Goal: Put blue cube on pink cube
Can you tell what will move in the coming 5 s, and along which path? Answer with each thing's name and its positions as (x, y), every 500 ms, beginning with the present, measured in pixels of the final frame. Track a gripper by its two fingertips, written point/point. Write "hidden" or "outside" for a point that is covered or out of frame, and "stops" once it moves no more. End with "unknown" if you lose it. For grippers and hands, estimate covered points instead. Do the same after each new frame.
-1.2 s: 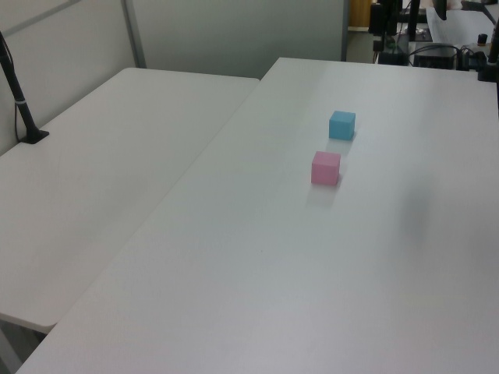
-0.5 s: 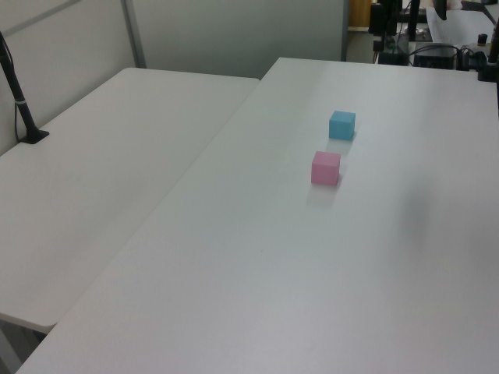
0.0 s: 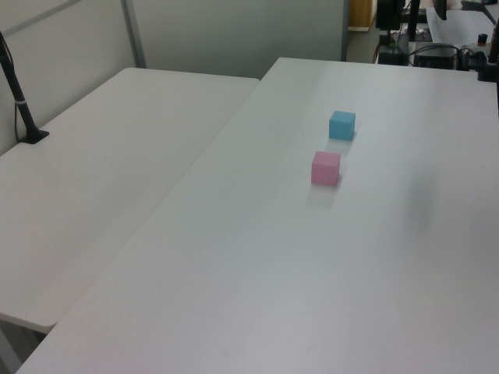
blue cube: (342, 125) (342, 125) (342, 125) (342, 125) (342, 125) (342, 125) (342, 125) (342, 125) (341, 122) (343, 91) (347, 59)
gripper: (396, 30)/(385, 44) (400, 28)/(394, 41) (379, 46)/(371, 59) (365, 54)/(358, 67) (350, 88)/(343, 102) (344, 108)/(338, 123) (346, 111)/(339, 127) (349, 116)/(342, 131) (347, 126)/(343, 136) (347, 93)/(341, 102) (355, 54)/(349, 62)

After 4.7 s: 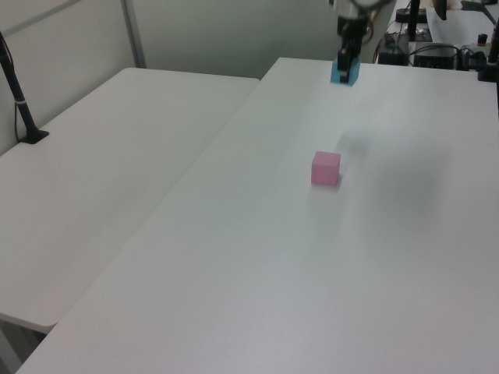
blue cube: (345, 71) (348, 52) (335, 59) (334, 79) (333, 107) (332, 136) (329, 143) (327, 145) stops
gripper: (351, 74)/(345, 83) (354, 54)/(348, 62) (340, 64)/(334, 72) (336, 80)/(330, 90) (339, 113)/(333, 123) (336, 139)/(331, 151) (334, 144)/(329, 156) (332, 146)/(327, 158) (333, 140)/(325, 158) (334, 110)/(325, 128) (359, 48)/(349, 63)

